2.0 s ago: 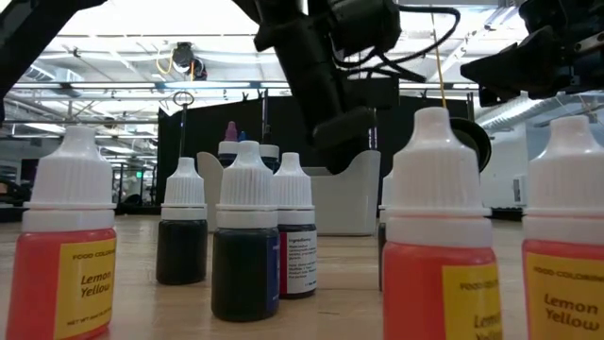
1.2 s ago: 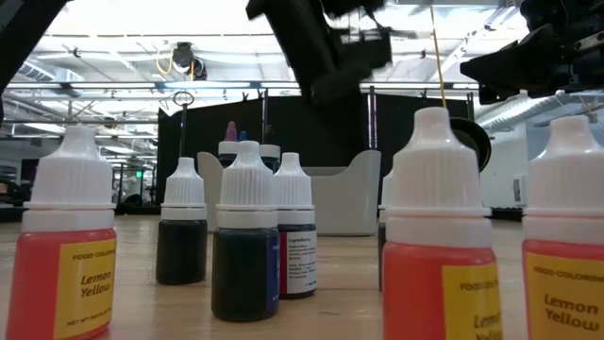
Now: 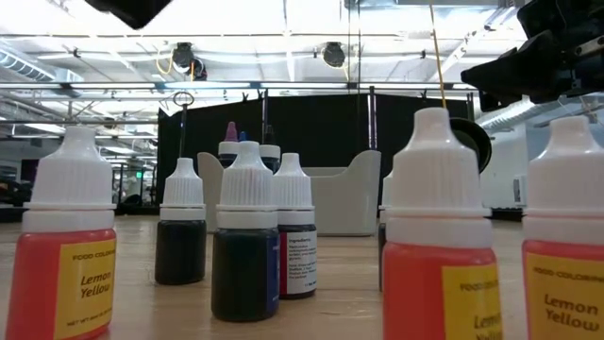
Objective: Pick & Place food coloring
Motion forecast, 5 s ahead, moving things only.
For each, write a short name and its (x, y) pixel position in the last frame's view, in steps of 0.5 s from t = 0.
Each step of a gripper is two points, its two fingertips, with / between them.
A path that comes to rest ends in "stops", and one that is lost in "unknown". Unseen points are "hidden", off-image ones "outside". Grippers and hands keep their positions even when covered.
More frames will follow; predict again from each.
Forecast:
dark food coloring bottle: (182, 224) (182, 224) (182, 224) (182, 224) (182, 224) (175, 225) (186, 122) hidden (367, 1) (343, 100) (336, 157)
robot's left gripper: (167, 20)/outside (216, 195)/(163, 181) (218, 186)/(158, 170) (223, 207)/(162, 200) (219, 221)/(161, 220) (185, 221)/(165, 220) (192, 136)/(173, 133) outside outside (340, 111)/(342, 110) (337, 154)/(339, 153)

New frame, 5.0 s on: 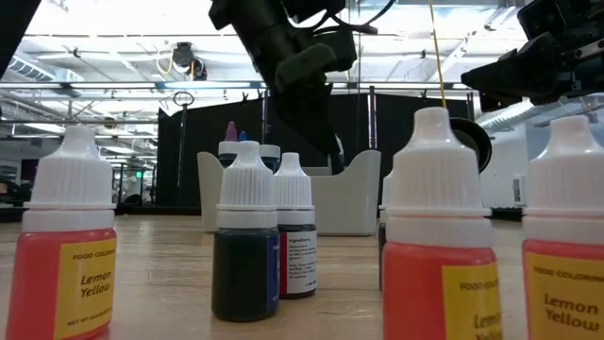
robot's left gripper: (337, 154)/(339, 153) (340, 188)/(342, 189) (339, 201)/(341, 202) (341, 168)/(344, 169) outside outside (190, 49)/outside outside outside outside outside

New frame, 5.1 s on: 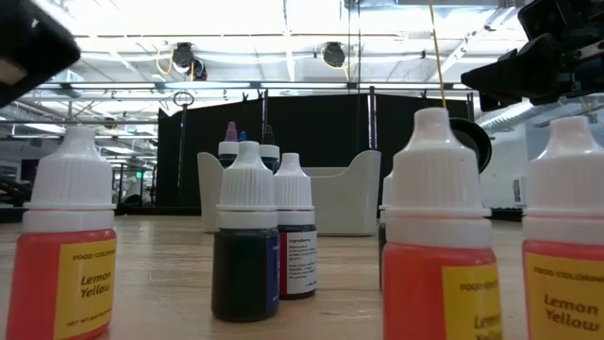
red food coloring bottle: hidden hidden hidden hidden hidden hidden hidden (317, 64) (334, 134) (330, 139) (327, 144)
robot's left gripper: outside outside outside outside outside outside outside (336, 48)/(338, 42) (337, 144)/(340, 144) (334, 160)/(336, 161) (334, 144)/(335, 145)

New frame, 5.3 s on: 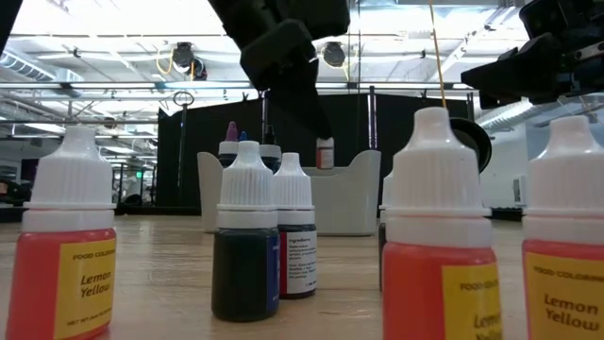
red food coloring bottle: (325, 146) (358, 112) (330, 164) hidden hidden hidden hidden hidden hidden hidden hidden
robot's left gripper: (332, 136)/(332, 137) (363, 104)/(363, 104) (340, 155)/(336, 158) (344, 175)/(342, 178) (339, 196)/(335, 200) (339, 195)/(335, 200) (330, 98)/(322, 97) outside outside outside (135, 126)/(0, 71)

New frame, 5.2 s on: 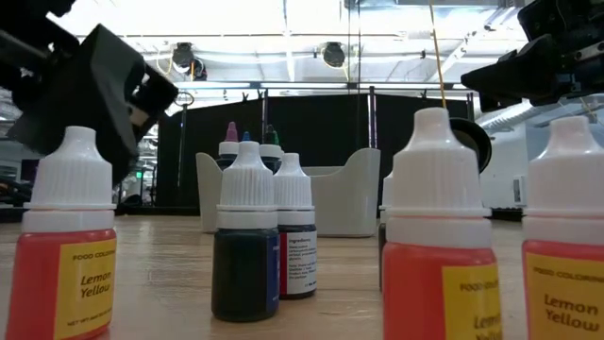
lemon yellow food coloring bottle: (67, 241) (67, 241) (67, 241) (67, 241) (67, 241) (67, 241) (67, 241) (70, 241) (73, 239) (76, 232) (80, 224)
robot's left gripper: (117, 166)/outside (149, 173)/outside (141, 155)/(20, 114) (152, 148)/outside (158, 177)/outside (194, 154)/(57, 98) (201, 220)/(22, 196) (175, 187)/(1, 141) (182, 200)/(37, 165) (176, 200)/(44, 168) (130, 196)/(88, 189)

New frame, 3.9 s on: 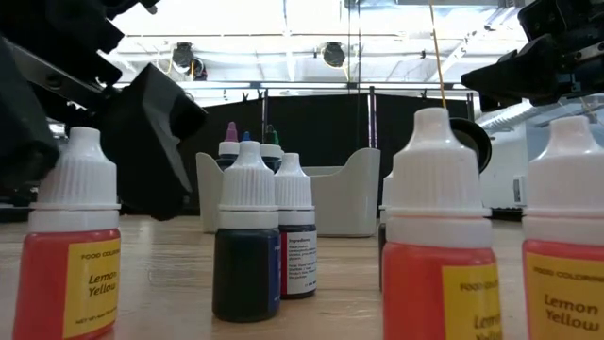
lemon yellow food coloring bottle: (73, 241) (76, 233) (79, 226) hidden hidden hidden hidden (341, 161) hidden hidden hidden
robot's left gripper: (181, 201)/(35, 167) (180, 201)/(35, 165) (143, 197)/(91, 186) outside outside (384, 39)/(387, 34) (363, 132)/(367, 130) (349, 162)/(353, 162) (350, 168)/(353, 168) stops

